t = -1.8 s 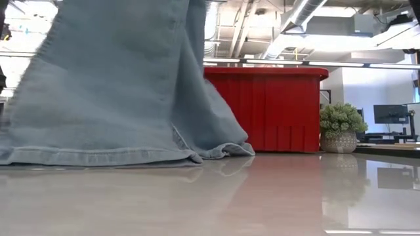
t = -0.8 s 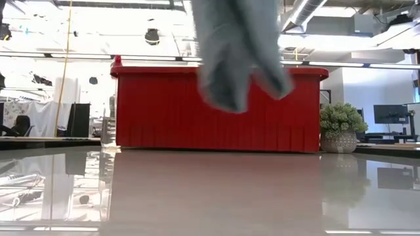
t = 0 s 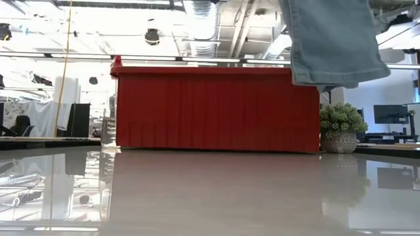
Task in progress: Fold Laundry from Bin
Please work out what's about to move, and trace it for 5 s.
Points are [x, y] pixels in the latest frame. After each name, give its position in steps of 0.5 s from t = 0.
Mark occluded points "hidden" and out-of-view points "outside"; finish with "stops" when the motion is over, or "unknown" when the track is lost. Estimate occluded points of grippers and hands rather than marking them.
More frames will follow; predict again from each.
light blue jeans: [333, 41] [343, 31] [327, 38] [332, 37] [334, 37] [330, 39] [325, 38] [253, 29] [245, 34] [232, 29] [238, 37]

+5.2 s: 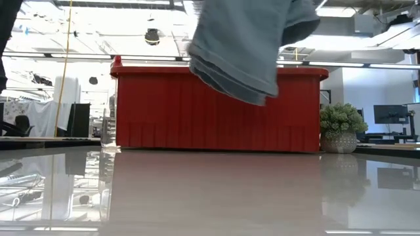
light blue jeans: [247, 45] [356, 38] [346, 45] [342, 49] [332, 55] [330, 60] [321, 63] [320, 63] [319, 63] [320, 65] [315, 65]

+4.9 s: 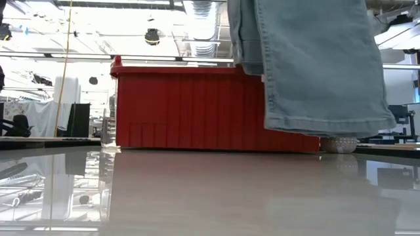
light blue jeans: [314, 66] [321, 65] [300, 62] [256, 52] [248, 45] [254, 49] [272, 53] [297, 56] [292, 60] [276, 62] [253, 63]

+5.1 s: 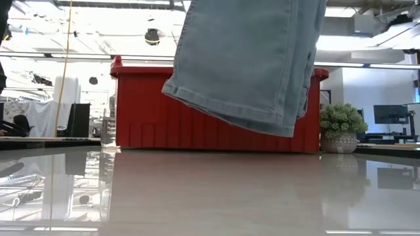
light blue jeans: [248, 63] [236, 71] [226, 75] [219, 71] [218, 71] [218, 71] [219, 71] [232, 74] [263, 78] [276, 79] [289, 80]

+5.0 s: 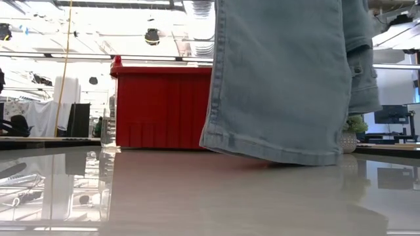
light blue jeans: [289, 80] [274, 72] [259, 64] [235, 70] [244, 84] [253, 92] [214, 106] [227, 117] [293, 121] [287, 119] [295, 119]

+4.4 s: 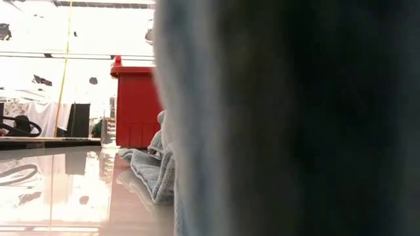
light blue jeans: [285, 119] [293, 119] [301, 119] [305, 119] [305, 119] [303, 114] [283, 102] [252, 87] [218, 79] [207, 110] [209, 102]

